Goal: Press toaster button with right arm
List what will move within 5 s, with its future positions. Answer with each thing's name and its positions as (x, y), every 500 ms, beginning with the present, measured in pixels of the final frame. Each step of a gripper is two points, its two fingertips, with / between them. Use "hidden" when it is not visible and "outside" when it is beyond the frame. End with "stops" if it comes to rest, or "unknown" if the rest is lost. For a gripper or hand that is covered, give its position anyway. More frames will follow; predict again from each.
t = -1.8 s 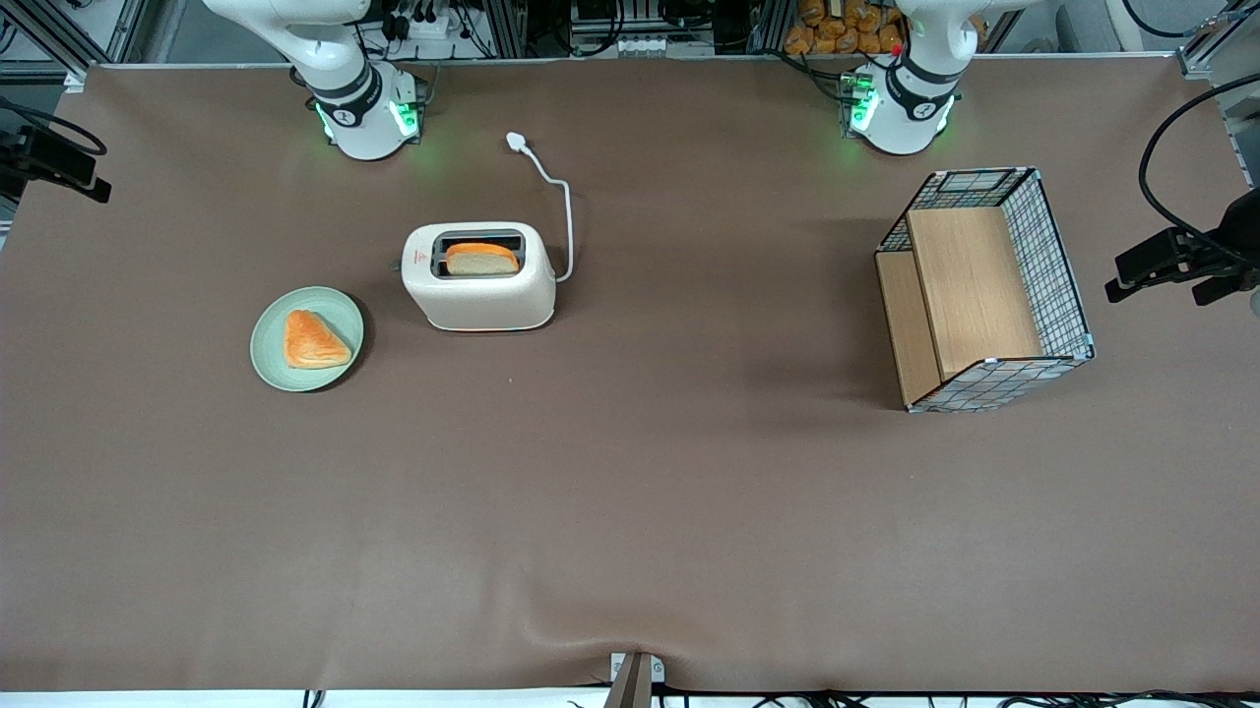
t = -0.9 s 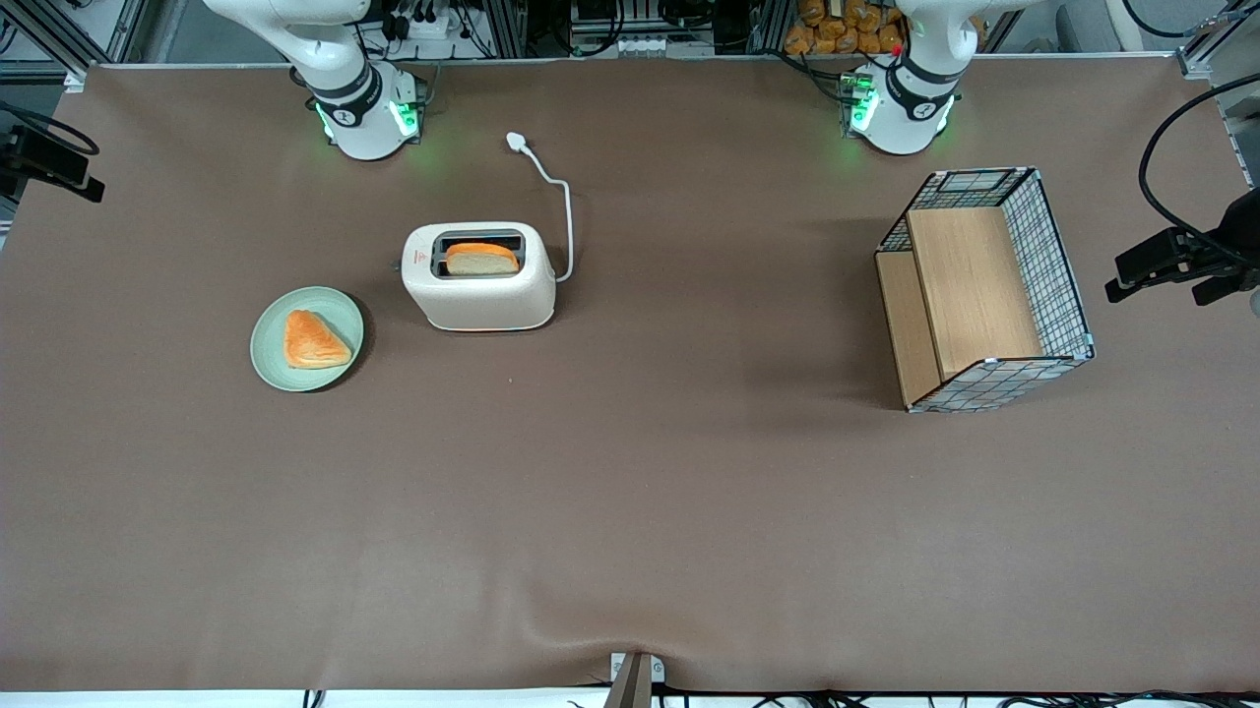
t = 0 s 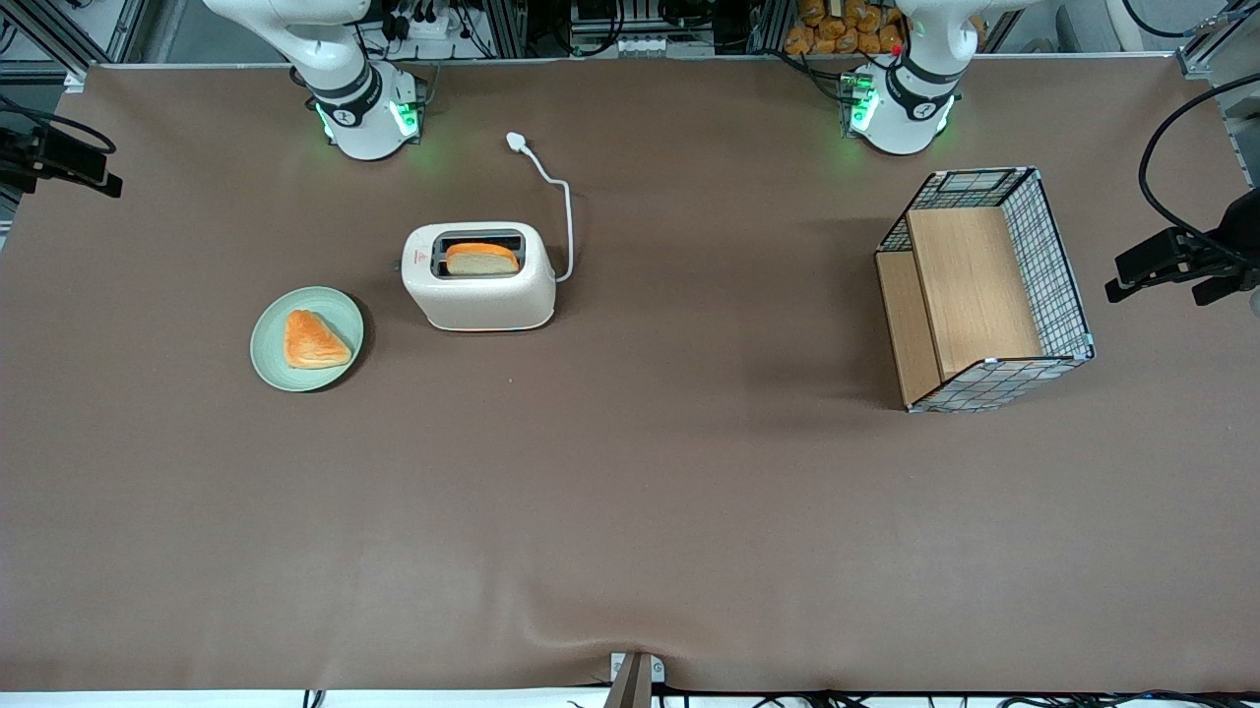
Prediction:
gripper: (40, 187)/(118, 190) (26, 183)/(104, 189) (35, 194)/(112, 199) (129, 212)/(193, 214) (255, 239)/(286, 240) (315, 240)/(318, 240) (358, 228)/(359, 229) (360, 238)/(361, 239) (366, 248)/(367, 248) (378, 249)/(378, 250) (391, 249)/(392, 250)

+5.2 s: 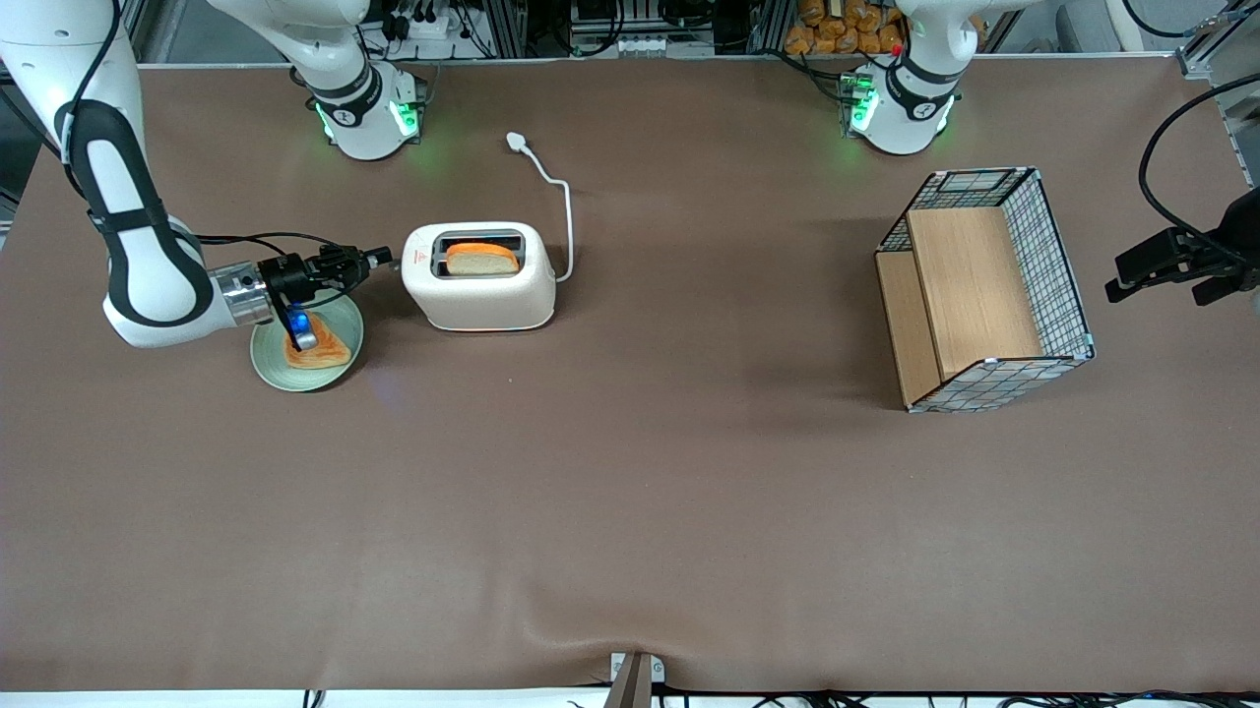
gripper: (391, 252)/(392, 252) (395, 255)/(395, 256) (397, 257)/(398, 258) (403, 264)/(404, 265) (410, 270)/(411, 271) (410, 271)/(412, 272) (410, 271)/(412, 272) (408, 272)/(409, 273) (408, 272)/(409, 273) (405, 274)/(406, 275) (396, 290)/(398, 291)

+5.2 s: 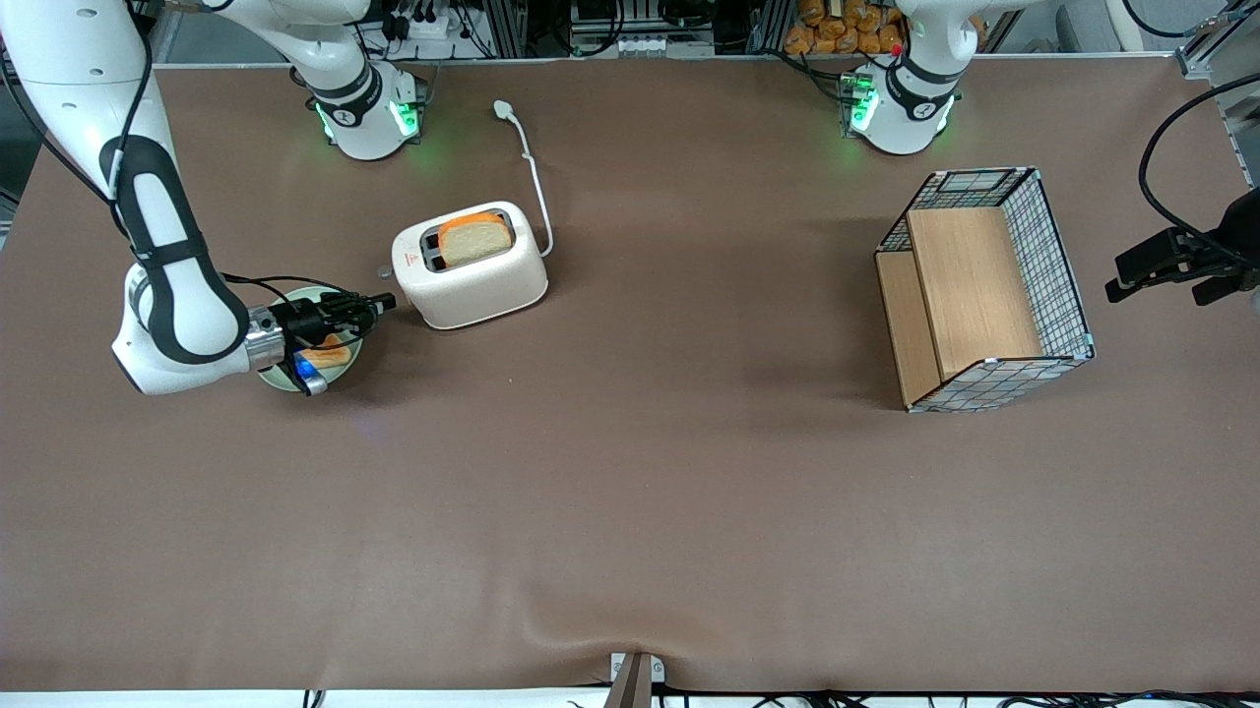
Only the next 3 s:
gripper: (393, 298)/(395, 299) (380, 303)/(392, 312) (310, 324)/(348, 334) (165, 300)/(226, 300) (60, 234)/(132, 237) (42, 256)/(113, 265) (31, 255)/(104, 264)

